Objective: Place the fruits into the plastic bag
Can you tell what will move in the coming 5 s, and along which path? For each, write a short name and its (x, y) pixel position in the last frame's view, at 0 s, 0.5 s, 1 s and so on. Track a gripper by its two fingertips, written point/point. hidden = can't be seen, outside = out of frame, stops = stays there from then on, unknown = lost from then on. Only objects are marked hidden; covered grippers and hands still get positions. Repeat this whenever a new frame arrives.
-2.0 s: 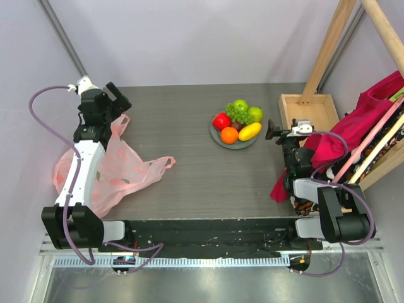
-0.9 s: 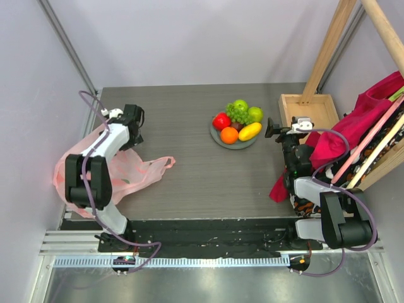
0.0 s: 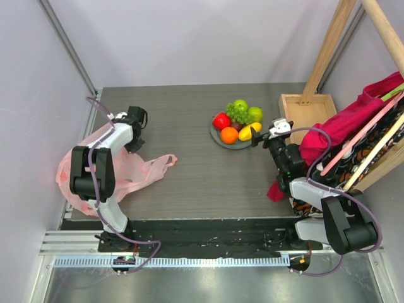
pink plastic bag: (108, 170) (123, 156) (142, 137) (157, 129) (155, 142) (168, 140) (165, 142) (162, 142) (153, 145) (138, 150) (139, 151)
red garment: (344, 128) (341, 130) (341, 134) (339, 134) stops
orange and black patterned garment: (355, 167) (354, 166) (352, 164) (351, 161) stops
robot's left gripper: (132, 151)/(132, 151) (141, 129)/(141, 129) (150, 111)/(150, 111) (157, 113)/(157, 113) (158, 120)/(158, 120) (155, 124)/(156, 124) (150, 126)/(150, 126) (138, 120)/(138, 120) (137, 123)/(137, 123) (136, 128)/(136, 128) (137, 129)/(137, 129)
robot's right gripper: (252, 127)/(274, 119) (237, 131)/(257, 118) (226, 131)/(247, 116) (195, 115)/(217, 104) (190, 123)/(207, 117) (194, 149)/(210, 147) (192, 149)/(193, 149) (196, 143)/(196, 143) (189, 148)/(203, 147) (215, 134)/(231, 135) (230, 135)/(247, 138)

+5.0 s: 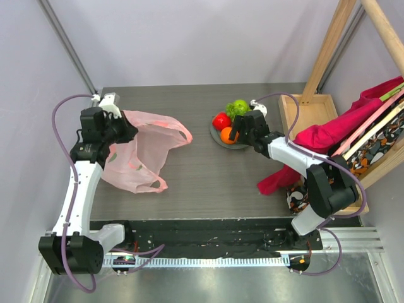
pink plastic bag: (139, 151) (140, 152) (141, 152) (141, 152) (141, 152) (142, 152) (143, 153) (152, 158) (155, 167) (156, 169) (152, 169)
orange: (229, 135) (229, 135) (229, 135) (229, 135) (227, 134) (211, 131) (179, 146) (171, 148) hidden hidden hidden
red garment: (338, 132) (336, 129) (331, 125) (330, 123) (332, 125) (336, 129) stops
orange and black patterned garment: (350, 158) (349, 156) (347, 152) (346, 151) (347, 153) (349, 156) stops
robot's left gripper: (137, 129)/(137, 129) (139, 130)/(139, 130) (140, 130)/(140, 130) (140, 130)/(140, 130) (141, 130)/(141, 130) (141, 130)/(141, 130) (144, 130)/(145, 130) (160, 132)/(160, 132) (170, 136)/(171, 136) (170, 136)/(170, 136) (164, 137)/(164, 137)
robot's right gripper: (230, 135)/(247, 138) (226, 131)/(244, 135) (222, 128)/(239, 131) (223, 132)/(239, 133) (222, 132)/(236, 133) (215, 124)/(228, 124) (176, 145)/(185, 139) (169, 147)/(180, 144) (159, 148)/(168, 146) (156, 151)/(169, 148) (163, 155)/(176, 151)

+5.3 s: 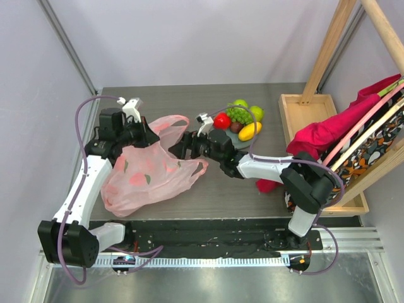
pink plastic bag: (150, 169) (149, 169) (150, 169) (158, 155) (167, 141) (162, 136) (162, 138) (158, 135) stops
orange: hidden hidden hidden hidden hidden (175, 144) (174, 144) (170, 143) stops
robot's left gripper: (159, 138)/(159, 138) (158, 139)/(158, 139) (160, 139)/(160, 139) (161, 140)/(161, 140) (155, 126)/(155, 126) (143, 122)/(143, 122) (141, 127)/(141, 127) (138, 128)/(138, 128) (140, 128)/(140, 128) stops
robot's right gripper: (169, 149)/(183, 145) (177, 160)/(189, 157) (172, 164)/(182, 163) (175, 163)/(175, 163) (183, 122)/(183, 122) (190, 116)/(190, 116) (186, 123)/(201, 118) (220, 114)/(238, 114) (232, 130)/(248, 135) (246, 129)/(260, 138) (247, 127)/(258, 136)

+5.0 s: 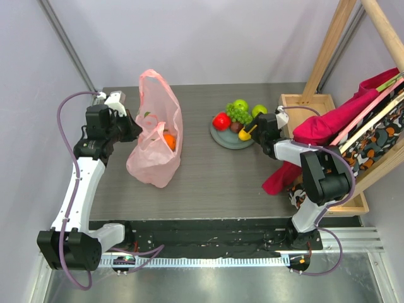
pink plastic bag: (157, 134) (157, 134) (157, 134) (157, 134) (157, 134) (157, 136) (159, 141) (161, 144) (161, 145) (163, 142) (165, 139)
orange: (168, 142) (168, 142) (168, 142) (168, 142) (168, 142) (168, 142) (169, 143) hidden (159, 136) (168, 143) (169, 144)
yellow mango: (250, 131) (251, 132) (247, 127) (227, 116) (193, 109) (166, 110) (166, 132) (174, 153) (177, 156) (182, 154) (185, 154)
robot's right gripper: (247, 127)/(259, 136) (248, 127)/(256, 136) (249, 127)/(258, 134) (221, 116)/(230, 117) (196, 113)/(205, 107) (159, 124)/(170, 117) (160, 134)/(172, 128) (168, 156)/(179, 150) (163, 155)/(180, 146) (160, 140)/(177, 133) (172, 132)/(190, 128)

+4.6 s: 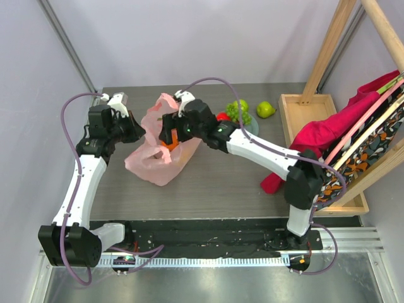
orange: (169, 143) (169, 144) (161, 149) (160, 150) (162, 148) stops
green pear: (266, 110) (266, 110) (266, 110) (266, 110) (266, 110) (266, 110) (266, 110) (265, 110) (266, 110) (259, 104) (243, 94)
red garment: (337, 128) (337, 128) (337, 128) (337, 128) (337, 129) (338, 130) (338, 127) (337, 120) (336, 115) (337, 122) (337, 129)
orange and black patterned garment: (352, 158) (352, 158) (352, 158) (352, 158) (353, 157) (355, 157) (354, 155) (353, 149) (353, 146) (355, 155) (359, 166)
robot's right gripper: (160, 137)/(178, 131) (174, 133)/(192, 129) (202, 107)/(221, 104) (197, 101)/(219, 104) (236, 82)/(250, 93) (261, 100)/(273, 114) (263, 102)/(275, 116) (260, 102)/(272, 116) (262, 106)/(271, 118) (260, 108)/(269, 120) (238, 89)/(245, 98)

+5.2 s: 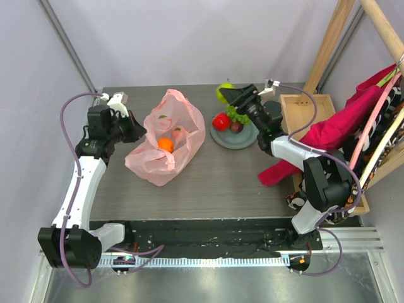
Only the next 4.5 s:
green pear: (226, 93) (187, 106) (173, 114) (173, 125) (170, 135) (170, 136) (172, 138) (174, 144) (172, 143) (176, 143)
orange and black patterned garment: (359, 166) (360, 168) (357, 165) (352, 159) (352, 159) (352, 159) (352, 159) (352, 160) (358, 165) (368, 172)
robot's right gripper: (221, 90)/(227, 96) (183, 114)/(187, 106) (164, 125)/(175, 115) (164, 130)/(180, 122) (164, 140)/(179, 132) (168, 144)/(184, 137) (166, 146)/(184, 137) (164, 139)/(181, 129) (164, 140)/(178, 128) (180, 135)/(193, 121)

